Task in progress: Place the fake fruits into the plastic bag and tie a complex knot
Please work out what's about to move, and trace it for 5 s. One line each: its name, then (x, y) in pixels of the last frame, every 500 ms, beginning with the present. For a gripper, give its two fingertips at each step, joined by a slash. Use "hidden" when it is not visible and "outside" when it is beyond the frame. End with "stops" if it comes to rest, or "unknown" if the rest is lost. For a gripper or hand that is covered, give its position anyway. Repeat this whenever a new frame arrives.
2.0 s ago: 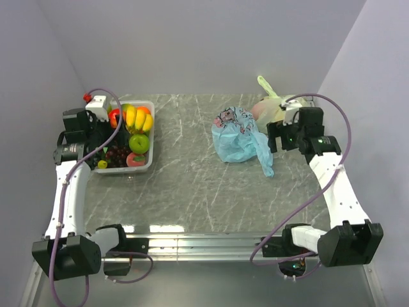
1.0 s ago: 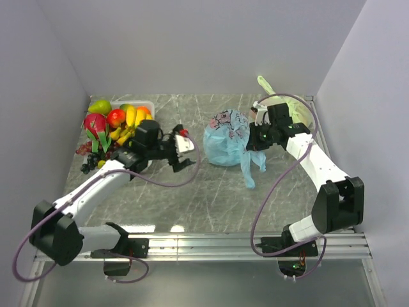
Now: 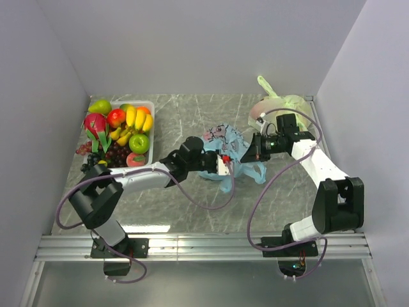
light blue printed plastic bag: (228, 153) (227, 154) (234, 162) (234, 162) (230, 163) (216, 164) (221, 177) (222, 180) (219, 164) (225, 146) (229, 158)
robot's left gripper: (233, 160)/(233, 160) (184, 129)/(184, 129) (164, 130)/(177, 139) (219, 146)/(231, 163) (205, 148)/(206, 148) (197, 153)/(197, 153) (207, 160)/(207, 160) (206, 160)/(206, 161) (181, 111)/(189, 121) (132, 92)/(152, 98) (110, 109)/(131, 106)
robot's right gripper: (241, 160)/(241, 160) (251, 163)/(251, 163) (259, 169)/(259, 169) (252, 165)/(252, 165) (252, 169)/(252, 169) (261, 168)/(276, 161) (231, 147)/(246, 130) (227, 162)/(227, 161) (233, 157)/(233, 157) (241, 153)/(241, 153) (246, 160)/(246, 160)

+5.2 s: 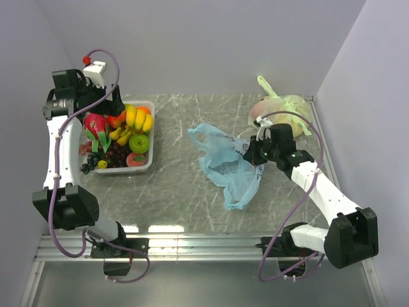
light blue printed plastic bag: (230, 162) (230, 165) (230, 164) (230, 164) (229, 164) (223, 160) (214, 152) (217, 147) (217, 139) stops
red-orange mango: (116, 118) (117, 117) (117, 116) (117, 115) (116, 114) (117, 104) (189, 136) (206, 137) (210, 140) (214, 148) hidden
robot's left gripper: (103, 103)/(125, 107) (105, 107)/(118, 121) (111, 110)/(122, 123) (115, 110)/(124, 120) (112, 111)/(121, 120) (112, 94)/(123, 106) (188, 128)/(192, 141) (204, 129)/(207, 144) (211, 127)/(215, 139) (206, 140)/(210, 158) (201, 149)/(200, 169)
robot's right gripper: (244, 157)/(244, 157) (243, 158)/(243, 158) (244, 155)/(244, 155) (243, 155)/(243, 155) (242, 155)/(242, 155) (235, 153)/(235, 153) (226, 146)/(226, 146) (227, 145)/(227, 145) (228, 147)/(228, 147) stops

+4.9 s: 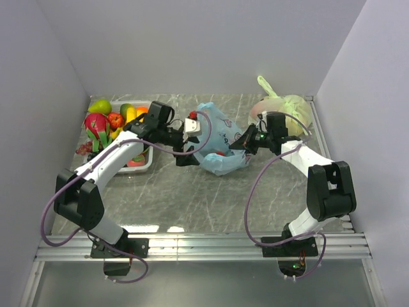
light blue printed plastic bag: (218, 141) (219, 143) (216, 152) (211, 163) (211, 160) (210, 148) (208, 147) (208, 152) (208, 152) (208, 154) (208, 156)
red-orange mango: (218, 158) hidden (210, 162) (203, 166) (205, 163) (209, 153) (207, 155) stops
robot's left gripper: (200, 144)/(200, 164) (215, 168)/(212, 180) (188, 192)/(187, 193) (185, 139)/(185, 163) (201, 139)/(206, 149) (200, 119)/(204, 119) (155, 90)/(169, 93) (75, 110)/(98, 105) (81, 136)/(103, 130) (93, 141)/(107, 136) (97, 137)/(109, 133)
robot's right gripper: (230, 147)/(230, 147) (230, 146)/(230, 146) (236, 142)/(236, 142) (230, 147)/(230, 147) (230, 150)/(230, 150) (235, 159)/(235, 159) (234, 151)/(234, 151) stops

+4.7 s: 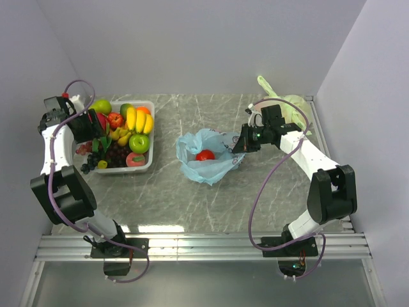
light blue printed plastic bag: (208, 155) (208, 156) (208, 157) (208, 157) (207, 155) (209, 151) (209, 155) (210, 153) (215, 152) stops
red-orange mango: (205, 157) (205, 157) (205, 157) (205, 157) (205, 157) (205, 157) hidden hidden hidden (205, 168) (204, 164)
pink dragon fruit with green leaves: (97, 129) (98, 128) (101, 129) (106, 120) (124, 120) (169, 150) (197, 158) (209, 142) (219, 161) (220, 165) (222, 167)
robot's left gripper: (94, 138)/(107, 134) (102, 137)/(107, 135) (110, 134)/(110, 134) (106, 127)/(106, 127) (134, 123)/(134, 123) (174, 166)/(174, 166) (198, 176)/(198, 176) (209, 152)/(209, 152) (216, 172)/(216, 172) (222, 176)/(222, 176) (212, 156)/(212, 171)

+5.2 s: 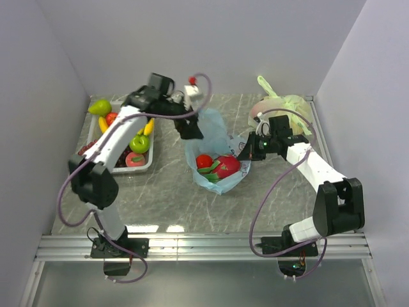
light blue printed plastic bag: (215, 153) (215, 158) (215, 160) (215, 159) (215, 158) (216, 156) (216, 152) (217, 148) (216, 145) (215, 148) (211, 152)
green pear: (101, 107) (101, 107) (101, 107) (101, 107) (100, 105) (115, 106) (162, 124) (210, 142) (219, 144) (214, 148) (212, 150)
robot's left gripper: (199, 122)/(204, 137) (113, 97)/(131, 98) (93, 99)/(112, 106) (95, 101)/(113, 110) (97, 105)/(111, 111) (93, 78)/(110, 86) (186, 143)/(191, 157) (218, 145)/(223, 156) (214, 137)/(223, 150) (148, 96)/(165, 107) (108, 116)/(127, 116)
robot's right gripper: (237, 158)/(237, 158) (234, 159)/(234, 159) (233, 160)/(233, 160) (233, 159)/(233, 159) (232, 158)/(232, 158) (233, 158)/(233, 158) (233, 155)/(233, 155) (234, 150)/(234, 150) (237, 148)/(237, 148) (236, 149)/(236, 149) (234, 151)/(234, 151)

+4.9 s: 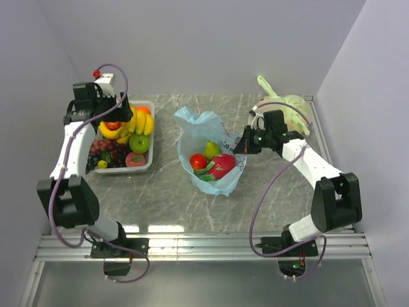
red apple: (112, 121) (112, 122) (121, 118) (130, 115) (181, 158) (186, 150) (193, 149) stops
robot's left gripper: (113, 113)/(132, 114) (100, 118)/(118, 116) (106, 122)/(120, 121) (108, 101)/(122, 104) (177, 153)/(182, 163) (189, 138)/(201, 149) (177, 135)/(186, 154) (129, 139)/(148, 145) (128, 140)/(147, 145) (131, 143)/(151, 147) (131, 150)/(148, 155)

